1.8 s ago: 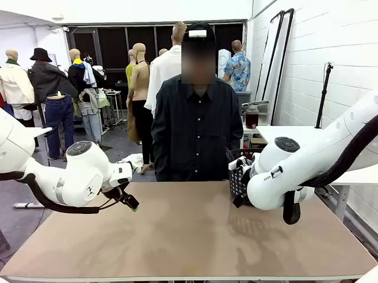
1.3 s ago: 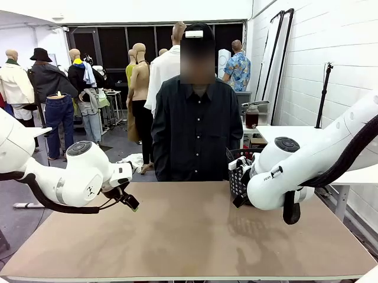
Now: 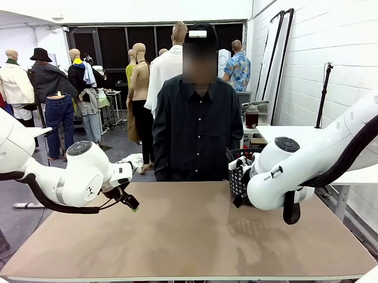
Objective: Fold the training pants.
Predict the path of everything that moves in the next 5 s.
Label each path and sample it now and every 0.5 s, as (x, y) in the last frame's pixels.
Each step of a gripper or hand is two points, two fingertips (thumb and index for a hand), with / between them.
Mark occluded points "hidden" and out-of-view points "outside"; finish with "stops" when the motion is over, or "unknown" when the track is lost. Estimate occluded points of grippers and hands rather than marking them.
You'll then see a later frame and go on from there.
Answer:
gray training pants: (253, 179) (253, 179) (253, 179) (253, 179) (253, 179) (253, 179) (253, 179) (253, 179) (253, 179) (252, 170) (248, 112)
hand on the left: outside outside outside outside outside outside outside (247, 142)/(245, 149) (262, 168)/(259, 174) (258, 152)/(253, 161) (235, 85)/(235, 95)
robot's left gripper: (136, 210)/(120, 200) (136, 208)/(121, 199) (135, 193)/(119, 184) (134, 178)/(118, 170) (134, 174)/(118, 165) (132, 170)/(114, 160) stops
robot's right gripper: (252, 197)/(236, 207) (253, 195)/(237, 205) (254, 182)/(237, 191) (254, 164)/(237, 173) (257, 153)/(239, 163) stops

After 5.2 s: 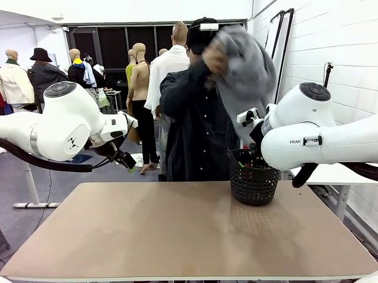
gray training pants: (245, 80) (171, 75) (176, 124) (178, 143) (177, 141) (176, 146) (175, 155) (178, 163) (178, 163) (172, 159) (169, 160)
hand on the left: (223, 51)/(227, 60) (144, 49)/(144, 57) (174, 95)/(174, 104) (166, 111)/(169, 116) (160, 110)/(159, 114) (162, 106)/(161, 111) (174, 105)/(174, 109) (194, 115)/(196, 120) (179, 113)/(182, 120) (167, 114)/(167, 121) (155, 113)/(154, 120)
hand on the right: outside outside (192, 140)/(173, 151) (200, 139)/(183, 146) (210, 130)/(200, 134) (203, 130)/(195, 134) (186, 133)/(182, 141) (184, 127)/(186, 142) (184, 133)/(189, 143) (184, 141)/(182, 153) (186, 150)/(186, 157)

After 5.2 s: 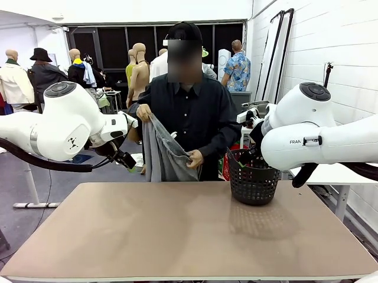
gray training pants: (168, 160) (172, 170) (177, 181) (179, 180) (173, 138) (172, 114) (177, 119) (181, 139) (181, 139) (181, 136) (175, 135)
hand on the left: (151, 113)/(148, 120) (152, 131)/(149, 136) (153, 148)/(150, 153) (152, 150)/(149, 155) (146, 90)/(143, 101) (135, 49)/(133, 62) (130, 43)/(129, 55) (168, 71)/(162, 81) (175, 79)/(170, 87) (160, 79)/(154, 86) (161, 75)/(157, 83)
hand on the right: (187, 153)/(189, 158) (192, 156)/(194, 162) (197, 160)/(199, 166) (201, 150)/(203, 157) (201, 85)/(201, 94) (204, 42)/(200, 54) (204, 42)/(197, 56) (185, 78)/(177, 84) (183, 80)/(177, 89) (189, 79)/(184, 87) (187, 82)/(183, 88)

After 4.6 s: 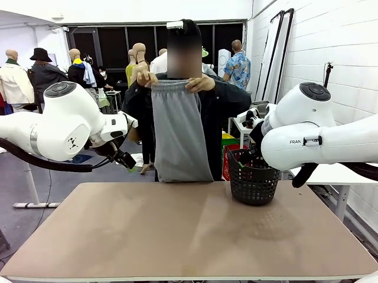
gray training pants: (181, 136) (173, 135) (165, 130) (156, 117) (152, 105) (150, 97) (150, 97) (162, 120) (168, 128) (167, 128) (163, 121)
hand on the left: (155, 80)/(150, 86) (162, 73)/(159, 82) (167, 62)/(166, 72) (165, 40)/(163, 50) (156, 16)/(154, 26) (148, 2)/(147, 11) (145, 3)/(144, 12) (167, 48)/(165, 58) (169, 62)/(167, 73) (168, 62)/(166, 71) (165, 48)/(163, 55)
hand on the right: (190, 80)/(185, 87) (187, 83)/(182, 88) (184, 106)/(179, 114) (178, 139)/(170, 149) (178, 156)/(171, 165) (185, 169)/(182, 177) (192, 176)/(191, 183) (185, 92)/(182, 97) (185, 72)/(179, 77) (181, 78)/(175, 83) (178, 99)/(173, 104)

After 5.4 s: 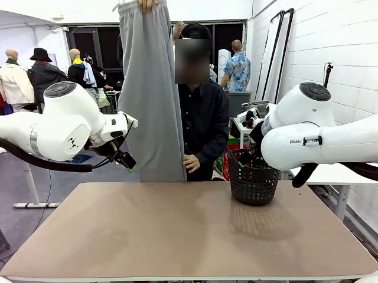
gray training pants: (152, 97) (153, 97) (154, 97) (162, 113) (165, 124) (166, 132) (167, 137) (168, 136) (170, 135) (172, 135) (175, 136)
hand on the left: (157, 0)/(156, 5) (151, 0)/(147, 7) (145, 0)/(139, 9) (169, 30)/(166, 39) (169, 52)/(167, 61) (161, 72)/(161, 81) (160, 84)/(160, 93) (168, 82)/(167, 93) (176, 80)/(174, 92) (182, 81)/(179, 94) (188, 83)/(184, 96)
hand on the right: (184, 156)/(182, 163) (191, 166)/(190, 173) (197, 176)/(198, 182) (194, 129)/(193, 136) (186, 107)/(182, 114) (177, 92)/(171, 99) (172, 83)/(165, 90) outside outside outside outside

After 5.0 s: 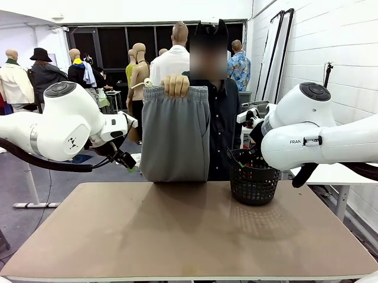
gray training pants: (175, 136) (173, 138) (172, 141) (172, 141) (173, 141) (173, 141) (173, 142) (173, 142) stops
hand on the left: (188, 83)/(184, 96) (184, 89)/(180, 102) (183, 93)/(178, 107) (183, 94)/(178, 108) (184, 95)/(179, 108) (186, 94)/(180, 108) (185, 95)/(180, 109) (185, 96)/(180, 109) (185, 100)/(180, 113) stops
robot's left gripper: (132, 170)/(114, 160) (130, 169)/(113, 159) (119, 170)/(107, 155) (111, 168)/(105, 151) (112, 168)/(105, 151) (110, 169)/(107, 150) (111, 171)/(115, 151) (113, 169)/(116, 150) (118, 164)/(120, 144) (129, 160)/(129, 141) (132, 159)/(133, 139)
robot's right gripper: (259, 154)/(241, 164) (257, 154)/(241, 166) (249, 151)/(239, 166) (242, 147)/(237, 164) (243, 147)/(237, 164) (236, 145)/(232, 163) (229, 144)/(227, 163) (229, 142)/(227, 161) (223, 141)/(221, 160) (218, 142)/(216, 160) (212, 141)/(210, 158)

